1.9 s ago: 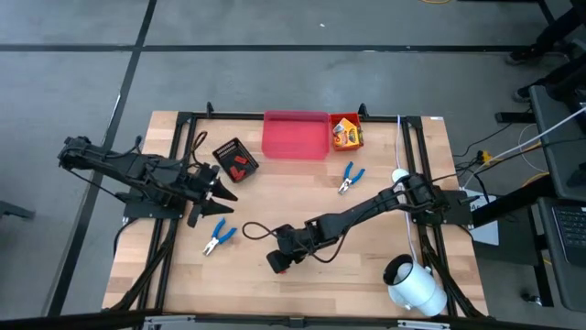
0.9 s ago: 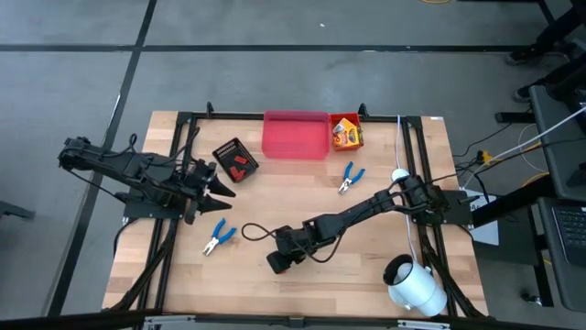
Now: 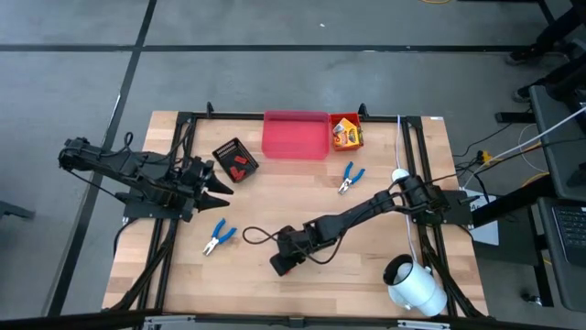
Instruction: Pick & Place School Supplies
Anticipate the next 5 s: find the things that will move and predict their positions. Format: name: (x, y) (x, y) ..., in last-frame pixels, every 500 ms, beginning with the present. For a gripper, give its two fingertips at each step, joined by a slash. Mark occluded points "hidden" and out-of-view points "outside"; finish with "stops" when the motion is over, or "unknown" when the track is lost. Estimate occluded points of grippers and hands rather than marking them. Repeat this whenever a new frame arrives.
small red block: hidden (254, 228) (250, 206) (247, 192) (246, 191) (247, 189) hidden hidden (234, 151) stops
robot's left gripper: (234, 194)/(230, 203) (235, 201)/(234, 210) (247, 197)/(245, 207) (252, 197)/(250, 207) (254, 195)/(253, 198) (254, 195)/(254, 196) (249, 185)/(249, 186) (231, 164)/(232, 164) stops
robot's right gripper: (284, 263)/(284, 263) (255, 225)/(256, 224) (251, 193)/(251, 192) (249, 190)/(250, 190) (249, 190)/(250, 189) (243, 190)/(249, 184) (268, 197)/(280, 189) (280, 213)/(292, 204) (280, 217)/(292, 208) stops

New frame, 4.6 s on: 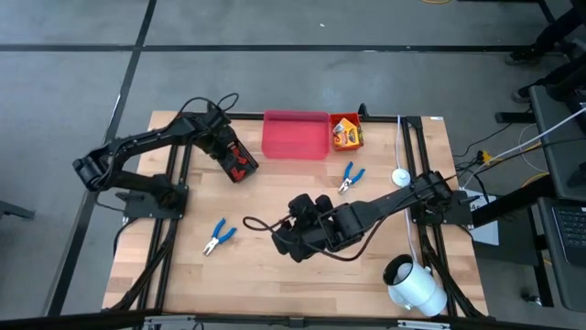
small red block: (235, 153) (236, 156) (237, 160) (237, 165) (237, 168) (237, 168) (237, 168) (237, 168) (237, 168) hidden hidden
blue-handled pliers: (218, 237) (218, 237) (218, 237) (218, 237) (218, 237) (218, 237) (218, 237) (217, 237) (238, 228) (257, 206) (264, 193)
robot's left gripper: (234, 160)/(234, 161) (232, 162)/(232, 163) (231, 159)/(236, 163) (242, 179)/(241, 183) (220, 201)/(220, 208) (223, 213)/(224, 222) (218, 216)/(225, 225) (214, 221)/(221, 229) (233, 219)/(234, 220) (265, 194)/(264, 195) (275, 182)/(274, 183)
robot's right gripper: (280, 219)/(292, 210) (279, 218)/(291, 210) (279, 218)/(291, 209) (279, 217)/(291, 208) (279, 210)/(291, 200) (281, 205)/(293, 196) (282, 210)/(294, 200) (284, 214)/(296, 204) (285, 214)/(296, 204) (261, 223)/(267, 207) (258, 202)/(265, 189)

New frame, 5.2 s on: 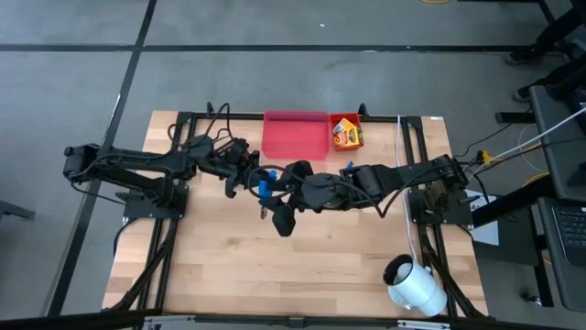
blue-handled pliers: (266, 192) (265, 190) (266, 186) (267, 186) (285, 164) (301, 143) (311, 134) (299, 132) (299, 134) stops
robot's left gripper: (275, 181)/(275, 182) (274, 178)/(273, 179) (274, 174)/(274, 175) (268, 150)/(264, 158) (231, 126)/(228, 137) (240, 135)/(238, 145) (258, 137)/(258, 146) (266, 141)/(266, 150) (265, 139)/(265, 147) (265, 143)/(265, 151) (259, 139)/(262, 145)
robot's right gripper: (259, 199)/(266, 186) (261, 193)/(268, 182) (253, 193)/(258, 185) (254, 191)/(255, 188) (278, 165)/(280, 163) (304, 140)/(305, 138) (304, 135)/(305, 132) (292, 132)/(293, 130) (295, 135)/(296, 133) (288, 136)/(292, 125) (310, 148)/(318, 142)

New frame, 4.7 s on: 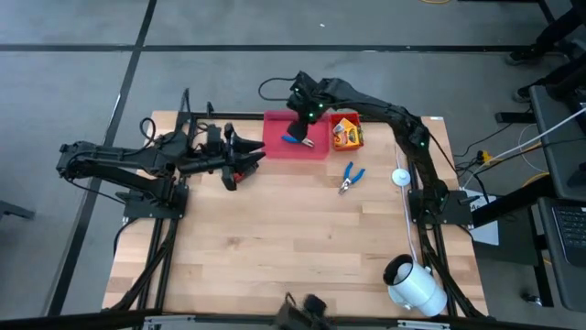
blue-handled pliers: (350, 179) (350, 179) (350, 179) (350, 179) (350, 179) (350, 179) (350, 179) (351, 179) (347, 182) (328, 160) (309, 137)
robot's left gripper: (265, 144)/(265, 152) (253, 134)/(256, 141) (240, 140)/(241, 147) (236, 137)/(237, 143) (235, 134)/(236, 141) (235, 135)/(236, 141) (235, 136)/(236, 142) (234, 134)/(235, 140) (234, 133)/(235, 139) (236, 136)/(237, 144) (249, 142)/(251, 149)
robot's right gripper: (291, 133)/(296, 124) (317, 165)/(326, 160) (337, 172)/(346, 171) (340, 172)/(349, 170) (341, 173)/(350, 171) (343, 174)/(352, 172) (343, 168)/(352, 167) (344, 180)/(352, 179) (342, 180)/(344, 179) (321, 173)/(322, 170) (304, 138)/(304, 135)

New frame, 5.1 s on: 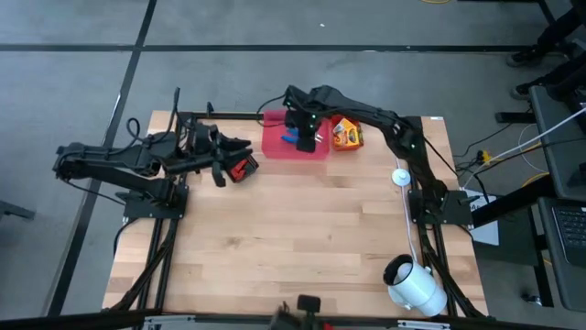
robot's left gripper: (251, 143)/(252, 150) (253, 143)/(254, 149) (252, 143)/(254, 149) (252, 151)/(253, 159) (211, 171)/(211, 179) (228, 180)/(227, 188) (230, 182)/(229, 190) (233, 176)/(233, 184) stops
robot's right gripper: (303, 137)/(303, 135) (302, 137)/(302, 135) (297, 141)/(299, 137) (285, 136)/(290, 129) (288, 159)/(292, 147) (313, 158)/(321, 149) (319, 165)/(328, 157) (324, 175)/(333, 168) (313, 199)/(319, 188) (322, 183)/(322, 171) (353, 185)/(354, 173)

